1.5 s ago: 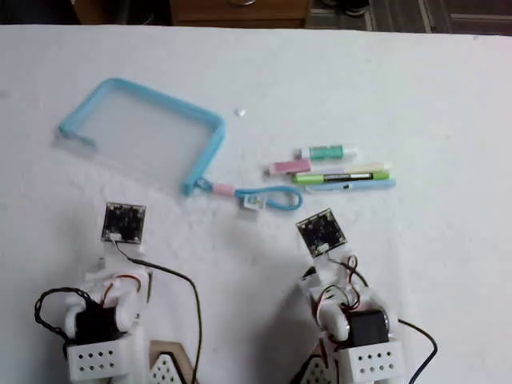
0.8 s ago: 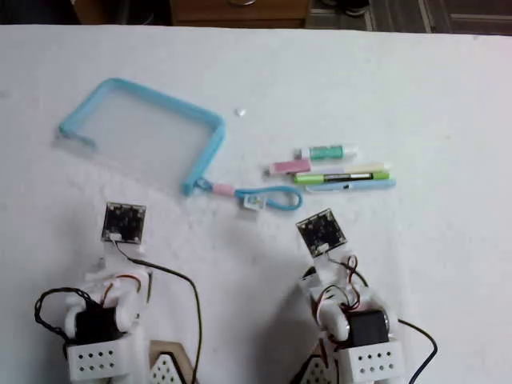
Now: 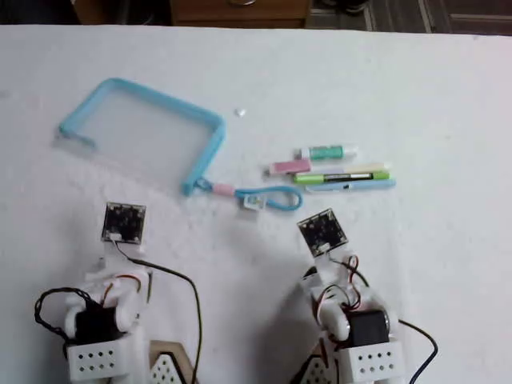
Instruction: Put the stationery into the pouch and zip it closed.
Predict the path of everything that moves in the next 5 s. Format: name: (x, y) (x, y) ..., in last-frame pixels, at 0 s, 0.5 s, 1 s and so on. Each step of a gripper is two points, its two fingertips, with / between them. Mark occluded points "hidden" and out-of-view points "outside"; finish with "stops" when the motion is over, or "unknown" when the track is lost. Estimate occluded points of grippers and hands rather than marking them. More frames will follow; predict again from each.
clear pouch with blue zipper: (142, 134) (142, 134) (142, 134) (142, 134) (142, 134) (142, 134) (142, 134) (142, 134) (141, 128) (130, 131) (132, 128)
left gripper: (131, 250)/(123, 250) (135, 242)/(127, 242) (139, 235)/(131, 235) (134, 225)/(126, 225) (138, 201)/(120, 198) (137, 200)/(117, 195) (126, 200)/(107, 196) (115, 200)/(98, 197) (112, 192)/(94, 189) (126, 169)/(74, 154) (142, 152)/(88, 141)
right gripper: (311, 267)/(318, 264) (303, 269)/(310, 265) (295, 271)/(302, 266) (289, 272)/(296, 266) (279, 240)/(301, 211) (246, 222)/(263, 181) (228, 204)/(241, 181) (210, 186)/(218, 181) (206, 160)/(213, 154) (165, 133)/(170, 126) (164, 132)/(170, 125)

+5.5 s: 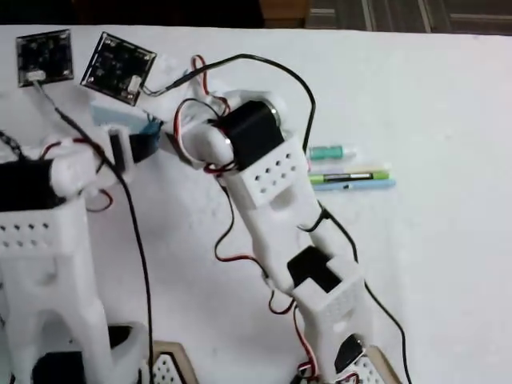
clear pouch with blue zipper: (134, 125) (137, 125) (139, 125) (169, 158) (152, 168) (155, 170) (150, 170) (172, 188) (135, 194) (138, 191) (140, 194)
left gripper: (158, 134)/(102, 128) (144, 133)/(107, 129) (129, 132)/(111, 129) (55, 111)/(45, 110) (72, 115)/(29, 121) (37, 93)/(6, 101) (74, 75)/(36, 83) (85, 86)/(46, 91) (74, 112)/(44, 107) (82, 130)/(48, 118) (110, 136)/(74, 126)
right gripper: (163, 130)/(169, 124) (169, 123)/(175, 117) (175, 116)/(180, 109) (158, 66)/(167, 59) (131, 107)/(138, 100) (134, 122)/(141, 115) (132, 114)/(139, 106) (144, 120)/(152, 112) (122, 144)/(127, 137) (128, 139)/(134, 132) (129, 139)/(134, 132)

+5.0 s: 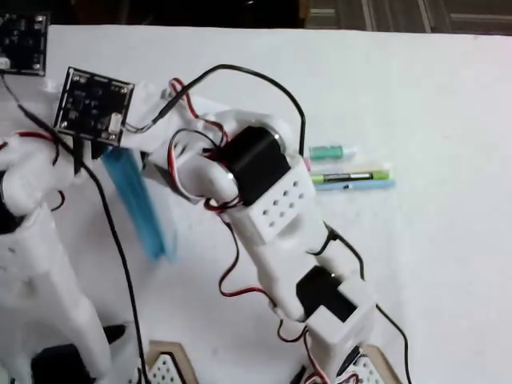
clear pouch with blue zipper: (140, 194) (164, 184) (166, 186) (166, 186) (166, 186) (167, 186) (169, 185) (172, 184) (166, 185) (171, 176) (167, 163)
left gripper: (110, 136)/(74, 126) (117, 129)/(83, 123) (110, 125)/(69, 127) (122, 135)/(76, 139) (139, 145)/(93, 146) (136, 137)/(81, 139) (137, 138)/(89, 139) (142, 144)/(123, 145) (134, 154)/(125, 152) (134, 169)/(126, 165) (124, 170)/(116, 166)
right gripper: (129, 139)/(134, 132) (158, 140)/(164, 133) (157, 141)/(162, 134) (159, 140)/(164, 133) (161, 139)/(167, 131) (159, 139)/(165, 132) (161, 138)/(166, 131) (167, 134)/(173, 127) (196, 146)/(201, 139) (251, 161)/(255, 154) (284, 166)/(288, 159)

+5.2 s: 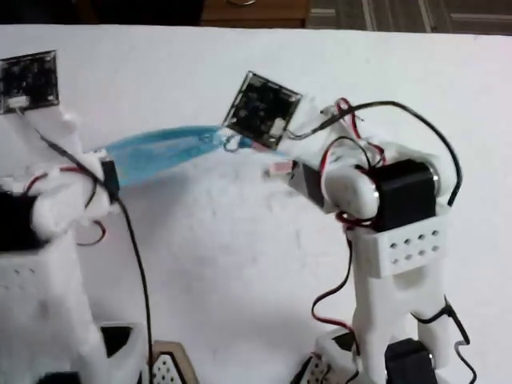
clear pouch with blue zipper: (160, 158) (134, 157) stops
cream and white pen: hidden hidden (348, 169) (347, 168) (339, 166) (333, 150) (312, 152) (262, 110) (174, 102) (142, 102) (146, 141)
left gripper: (114, 166)/(106, 163) (93, 158)/(86, 155) stops
right gripper: (289, 166)/(293, 159) (304, 200)/(318, 154) (315, 184)/(318, 150) (313, 176)/(315, 158) (311, 170)/(312, 163) (306, 155)/(307, 147) (283, 143)/(289, 135) (245, 79)/(267, 72) (163, 60)/(192, 55) (131, 64)/(157, 58) (153, 101)/(186, 87)

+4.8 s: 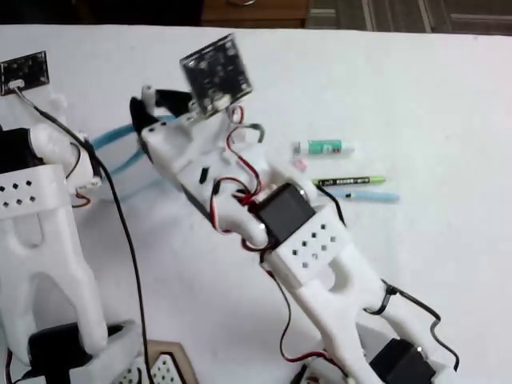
cream and white pen: (149, 128) (142, 162) stops
light blue pen: (354, 194) (354, 194) (354, 194) (353, 192) (330, 182) (291, 169) (247, 142) (192, 75) (182, 69) hidden hidden
right gripper: (134, 98)/(155, 91) (182, 106)/(232, 82) (307, 189)/(326, 162) (312, 195)/(320, 180) (297, 187)/(303, 178) (268, 171)/(279, 162) (239, 135)/(257, 128) (212, 42)/(237, 41) (197, 41)/(220, 39) (174, 64)/(199, 58) (144, 102)/(177, 90)

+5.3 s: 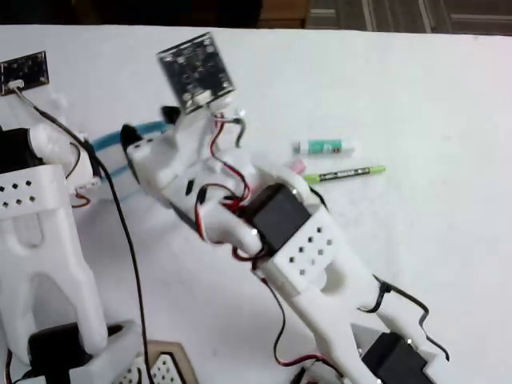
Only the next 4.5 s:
green and black pen: (336, 175) (336, 175) (336, 175) (340, 177) (343, 178) (320, 162) (257, 120) (193, 77) (161, 100) (146, 148)
right gripper: (126, 126)/(164, 109) (238, 91)/(280, 78) (309, 190)/(314, 162) (310, 188)/(314, 167) (311, 187)/(314, 173) (292, 162)/(299, 155) (242, 102)/(259, 99) (192, 42)/(220, 43) (158, 67)/(182, 65) (134, 118)/(187, 91)

